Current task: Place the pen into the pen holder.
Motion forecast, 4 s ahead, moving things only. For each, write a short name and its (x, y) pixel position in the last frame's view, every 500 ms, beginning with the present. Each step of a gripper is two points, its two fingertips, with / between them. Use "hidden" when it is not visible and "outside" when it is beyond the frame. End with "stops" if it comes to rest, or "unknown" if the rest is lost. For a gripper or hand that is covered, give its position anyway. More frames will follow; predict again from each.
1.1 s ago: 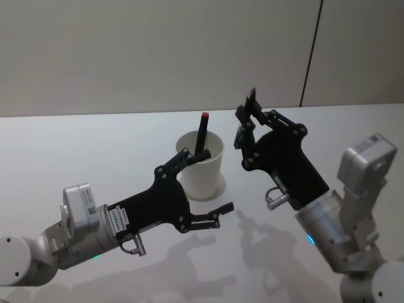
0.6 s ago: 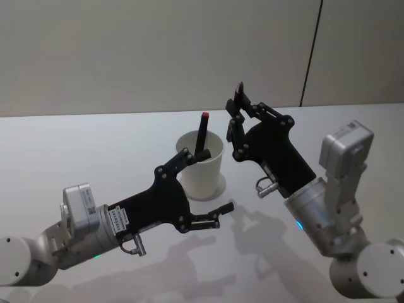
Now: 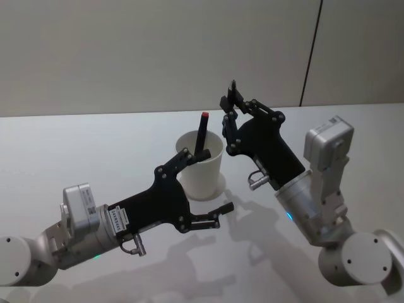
black pen with pointed tip: (229, 109) (217, 118) hidden hidden (186, 162) stops
robot's right gripper: (224, 100)/(231, 96) (211, 110)/(218, 106) (196, 116)/(209, 109) (184, 120)/(214, 101) (179, 123)/(219, 98) (182, 122)/(223, 98) (197, 120)/(240, 97) (221, 116)/(267, 95) (239, 114)/(287, 93)

